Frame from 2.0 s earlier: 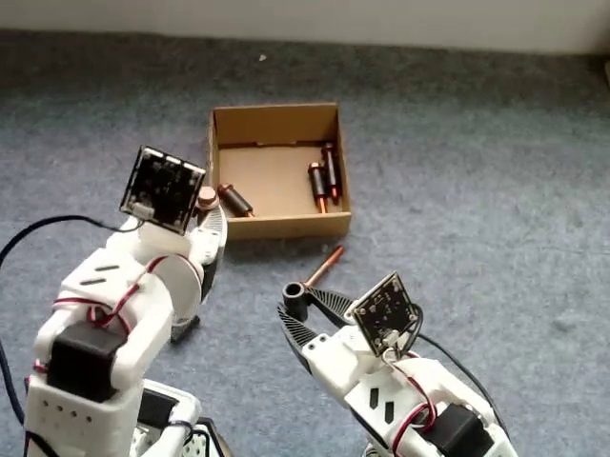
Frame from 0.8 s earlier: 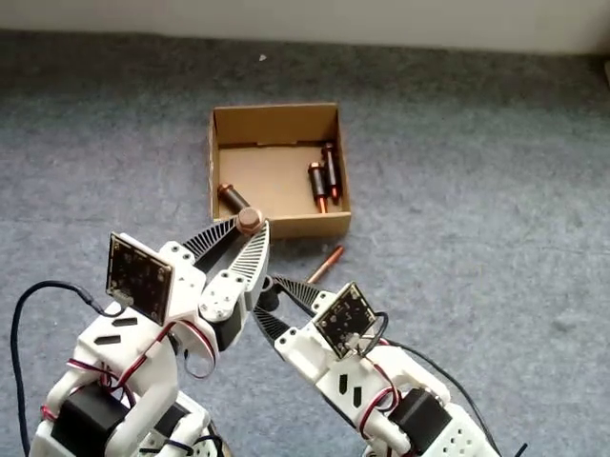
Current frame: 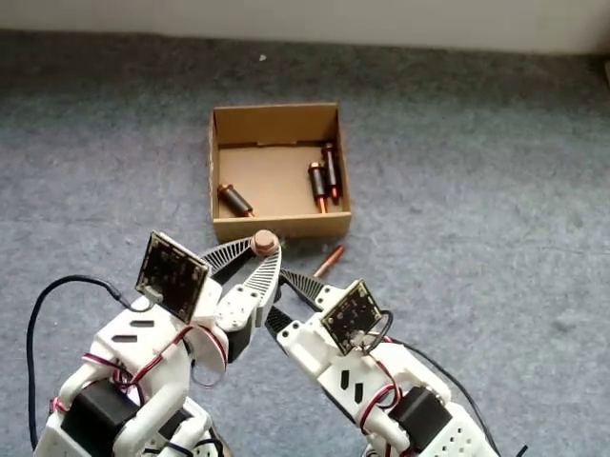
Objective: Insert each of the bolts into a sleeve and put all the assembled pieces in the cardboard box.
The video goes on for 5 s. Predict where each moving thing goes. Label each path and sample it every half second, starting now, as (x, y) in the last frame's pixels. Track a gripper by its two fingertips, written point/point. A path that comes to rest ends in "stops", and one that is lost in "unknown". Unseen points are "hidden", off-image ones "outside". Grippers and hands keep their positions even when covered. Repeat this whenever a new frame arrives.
copper bolt: (268, 261) (270, 268) (282, 276) (308, 276) (309, 239) (298, 198) (292, 180) (296, 189) hidden (302, 190) (302, 190)
black sleeve: (272, 287) (273, 287) (281, 281) (308, 278) (309, 241) (298, 199) (295, 185) (303, 200) hidden (306, 201) (306, 201)
left gripper: (257, 239)/(278, 246) (259, 246)/(284, 255) (225, 234)/(280, 254) (164, 262)/(196, 272) (150, 275)/(172, 279) (150, 276)/(172, 280) (149, 276)/(171, 280) (127, 279)/(150, 279) (88, 287)/(111, 282) (64, 296)/(87, 288) (58, 297)/(81, 289)
right gripper: (259, 294)/(280, 271) (260, 294)/(282, 271) (267, 287)/(289, 262) (293, 281)/(317, 265) (292, 244)/(319, 232) (283, 205)/(309, 195) (279, 188)/(307, 179) (266, 215)/(301, 205) (219, 266)/(257, 258) (181, 309)/(218, 306) (172, 325)/(206, 324)

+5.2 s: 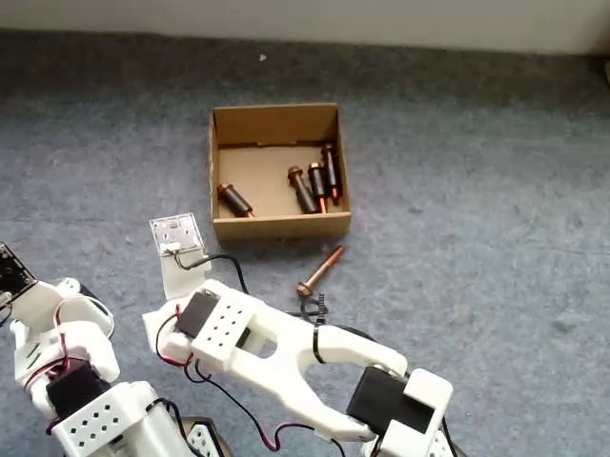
left gripper: (57, 296)/(80, 288) (57, 296)/(80, 288) (57, 296)/(80, 288) (57, 296)/(80, 288) (57, 295)/(80, 288) (58, 294)/(81, 287) (62, 293)/(85, 285) (65, 291)/(88, 284) (67, 290)/(90, 282) (104, 276)/(129, 272) (178, 249)/(214, 255)
right gripper: (170, 330)/(203, 328) (167, 331)/(199, 329) (171, 322)/(201, 328) (174, 320)/(197, 330) (180, 316)/(201, 325) (187, 300)/(208, 308) (183, 278)/(204, 284) (251, 233)/(275, 238) (359, 236)/(385, 243) (410, 248)/(437, 257) (421, 254)/(445, 267)

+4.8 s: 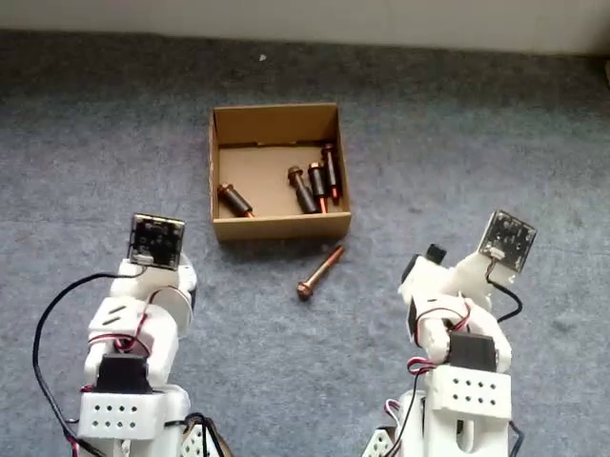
black sleeve: (432, 260) (441, 259) (454, 262) stops
left gripper: (158, 257)/(186, 258) (209, 238)/(256, 249) (274, 245)/(311, 266) (304, 261)/(333, 282) (310, 261)/(334, 278) (314, 264)/(329, 275) (320, 263)/(329, 271) (328, 252)/(339, 261) (329, 244)/(340, 254) (322, 236)/(334, 246) (304, 228)/(318, 235)
right gripper: (417, 255)/(441, 267) (428, 252)/(451, 268) (440, 253)/(462, 270) stops

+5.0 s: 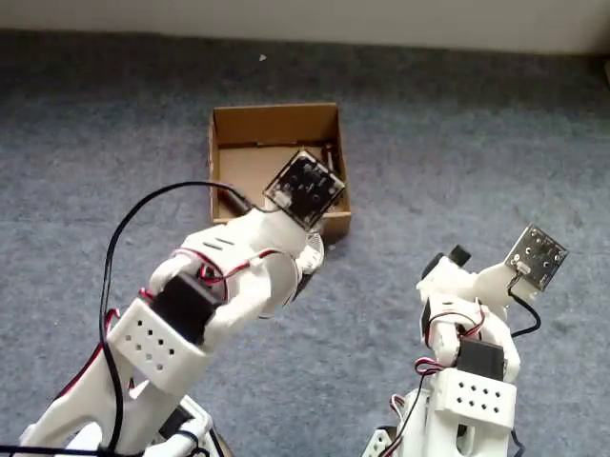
copper bolt: hidden (282, 278) (281, 293) (278, 319) (277, 329) (277, 329) (271, 314) (261, 287) (251, 261) (242, 241) (236, 241)
black sleeve: (454, 262) (454, 262) (454, 262) (454, 262) (454, 262) (454, 262) (445, 262) (431, 262) (417, 263) (361, 254) (286, 271)
left gripper: (304, 228)/(318, 235) (296, 241)/(313, 249) (278, 249)/(298, 260) (254, 253)/(276, 267) (249, 282)/(277, 297) (261, 309)/(285, 319) (262, 300)/(282, 305) (254, 276)/(273, 279) (246, 251)/(264, 253) (236, 228)/(254, 231) (227, 225)/(247, 228)
right gripper: (440, 253)/(462, 270) (440, 253)/(462, 270) (440, 253)/(462, 270) (440, 253)/(462, 270) (440, 253)/(462, 270) (440, 253)/(462, 270) (432, 254)/(454, 270) (417, 256)/(440, 269) (402, 257)/(427, 268) (346, 252)/(372, 258) (271, 277)/(296, 271)

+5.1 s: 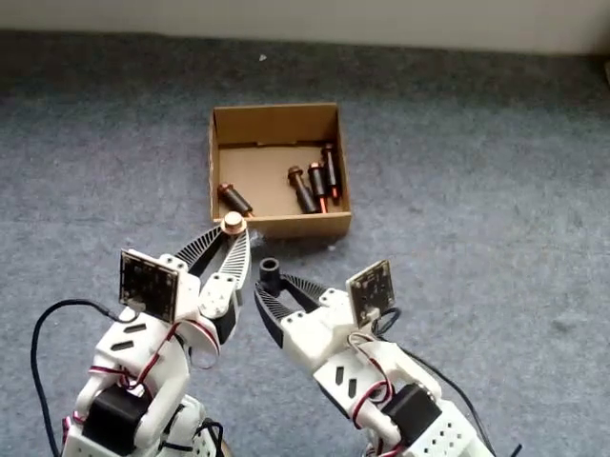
copper bolt: (302, 190) (302, 190) (302, 190) (302, 190) (302, 190) (302, 190) (302, 190) (302, 190) (302, 190) (302, 190) (288, 197)
copper bolt: (235, 242) (232, 231) (248, 235) (257, 239) (263, 248) (274, 256) (279, 256) (284, 245) (291, 214) (295, 186) (298, 186)
black sleeve: (271, 276) (262, 274) (263, 275) (264, 272) (269, 265) (275, 261) (278, 258) (282, 244) (288, 212) (293, 181) (295, 182)
left gripper: (226, 226)/(246, 228) (217, 214)/(240, 215) (234, 217)/(257, 219) (244, 222)/(267, 225) (240, 228)/(269, 236) (225, 230)/(264, 241) (198, 226)/(240, 231) (180, 232)/(222, 234) (175, 254)/(214, 257) (172, 267)/(209, 271) (172, 267)/(209, 270)
right gripper: (256, 284)/(281, 275) (249, 281)/(273, 267) (250, 281)/(272, 265) (252, 280)/(272, 262) (258, 274)/(278, 254) (264, 268)/(285, 249) (265, 263)/(288, 247) (268, 249)/(293, 236) (275, 220)/(300, 211) (281, 189)/(306, 183) (296, 173)/(325, 170)

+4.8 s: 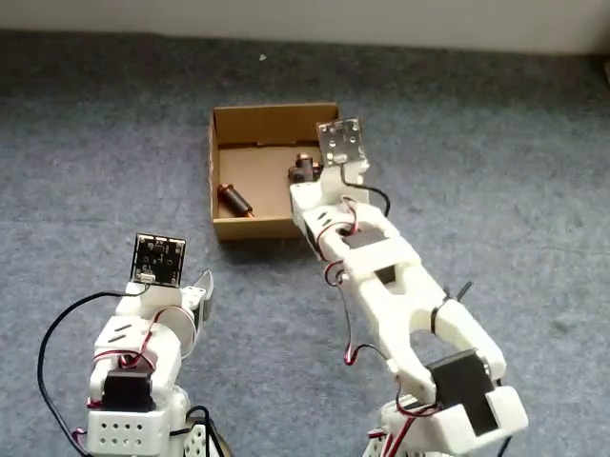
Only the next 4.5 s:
copper bolt: (301, 190) (268, 207) stops
copper bolt: (307, 177) (285, 199) stops
black sleeve: (305, 171) (281, 197) stops
left gripper: (172, 267)/(209, 270) (172, 267)/(209, 270) (172, 267)/(209, 271) (172, 268)/(209, 273) (173, 273)/(210, 278) (174, 295)/(204, 300) (175, 320)/(192, 323) stops
right gripper: (293, 178)/(317, 172) (300, 166)/(337, 167) (321, 224)/(360, 219) (345, 249)/(380, 248) (365, 273)/(398, 276) (374, 299)/(400, 301) (375, 319)/(394, 320) stops

